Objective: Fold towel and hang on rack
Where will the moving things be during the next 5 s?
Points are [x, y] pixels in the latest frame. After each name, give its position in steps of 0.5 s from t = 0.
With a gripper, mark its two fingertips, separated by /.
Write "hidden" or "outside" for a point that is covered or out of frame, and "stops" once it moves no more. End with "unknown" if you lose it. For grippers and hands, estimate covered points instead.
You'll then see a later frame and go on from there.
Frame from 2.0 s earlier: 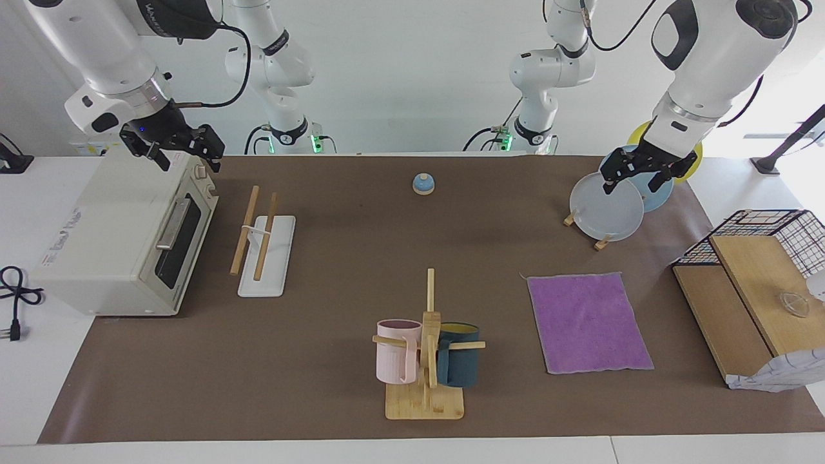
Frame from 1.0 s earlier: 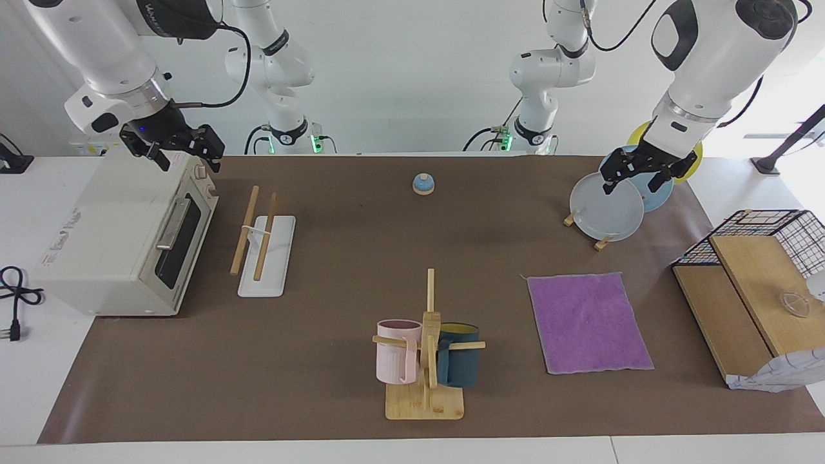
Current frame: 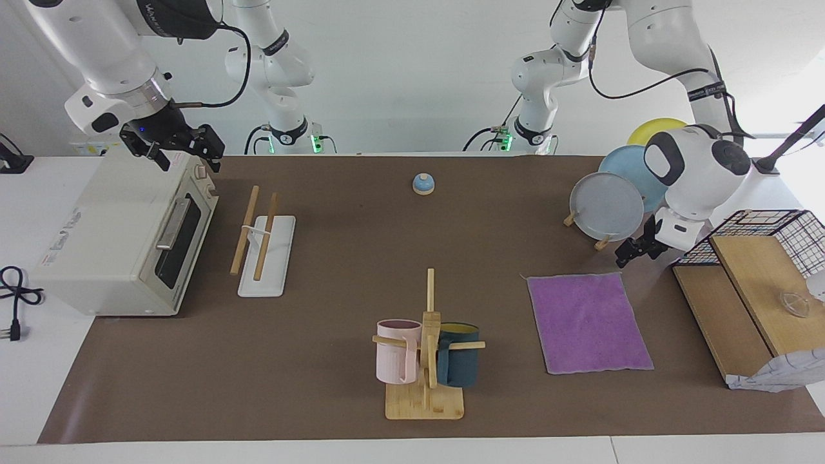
purple and grey towel: [589, 322] [589, 322] [589, 322] [589, 322] [578, 323] [567, 325] [555, 320] stops
robot's left gripper: [623, 265]/[653, 257] [610, 285]/[636, 277] [611, 287]/[625, 282] [615, 286]/[616, 286] [612, 288]/[613, 288] [570, 282]/[571, 282] [526, 275]/[531, 275] [545, 275]/[576, 273] [560, 284]/[589, 283] [550, 290]/[577, 289] [546, 291]/[571, 290]
robot's right gripper: [169, 168]/[215, 169] [169, 168]/[215, 169] [169, 168]/[215, 169] [169, 168]/[215, 169] [169, 168]/[215, 169] [169, 168]/[215, 169] [171, 164]/[218, 165] [171, 164]/[218, 165] [178, 162]/[224, 163] [191, 176]/[236, 173] [244, 184]/[281, 182]

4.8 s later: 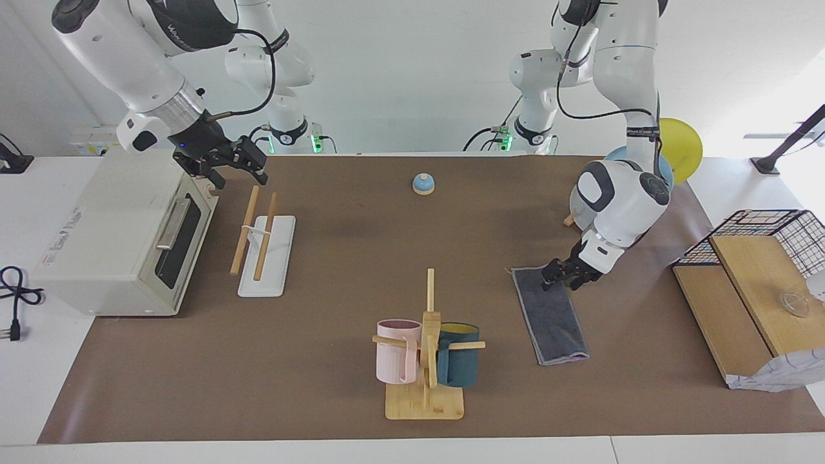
purple and grey towel: [550, 316] [550, 316] [551, 316] [552, 316] [557, 313] [545, 282] [516, 245] [491, 227] [479, 229] [477, 229] [476, 235]
robot's left gripper: [546, 290]/[573, 289] [545, 293]/[569, 292] [549, 297]/[560, 297] [553, 297]/[555, 297] [558, 291]/[559, 291] [557, 267]/[557, 267] [530, 241]/[529, 240] [501, 225]/[500, 223] stops
robot's right gripper: [224, 186]/[263, 182] [290, 185]/[322, 188] [327, 187]/[344, 199] [382, 178]/[395, 194] [402, 174]/[411, 191] [430, 174]/[437, 192] [440, 182]/[445, 200] [452, 201]/[454, 220] [460, 208]/[463, 227] [468, 215]/[470, 227] [471, 222]/[471, 222]

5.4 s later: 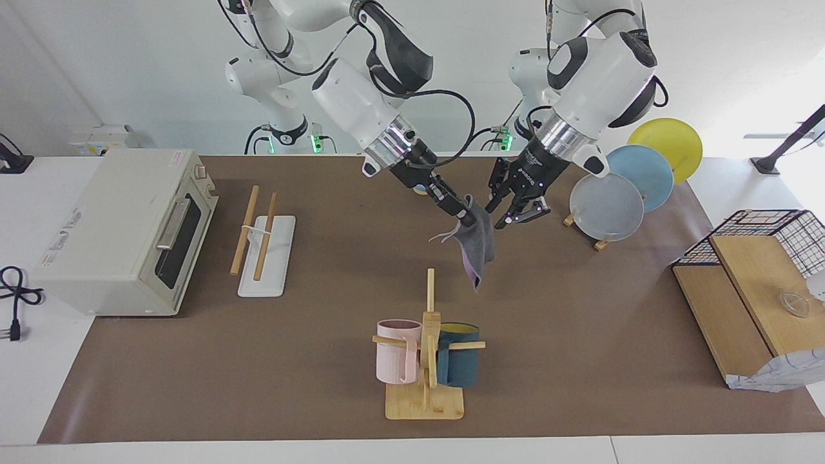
purple and grey towel: [474, 240] [448, 248] [390, 237] [331, 226] [297, 238] [274, 232] [259, 229] [253, 227] [258, 229] stops
robot's left gripper: [499, 228]/[489, 215] [512, 236]/[494, 204] [566, 235]/[569, 210] [603, 226]/[631, 214] [620, 210]/[660, 202] [612, 203]/[653, 197] [620, 196]/[660, 190] stops
robot's right gripper: [471, 223]/[471, 223] [471, 220]/[472, 220] [421, 214]/[421, 215] [329, 207]/[330, 207] [289, 209]/[290, 209] [233, 211]/[234, 211] [219, 210]/[220, 210] [207, 213]/[208, 213] [204, 212]/[210, 212] [183, 208]/[221, 207] [183, 202]/[227, 200]

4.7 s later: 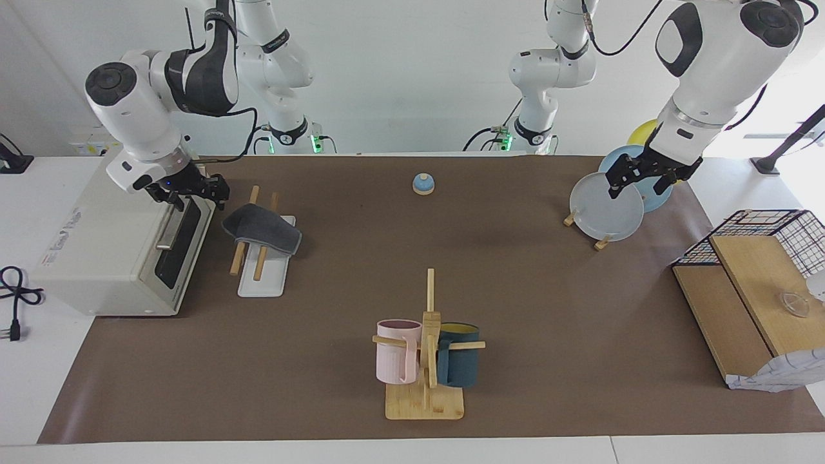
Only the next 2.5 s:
robot's right gripper: [180, 207]/[221, 206] [182, 192]/[227, 190] [173, 194]/[220, 192] [179, 191]/[228, 189] [177, 183]/[226, 181] [179, 182]/[227, 180]

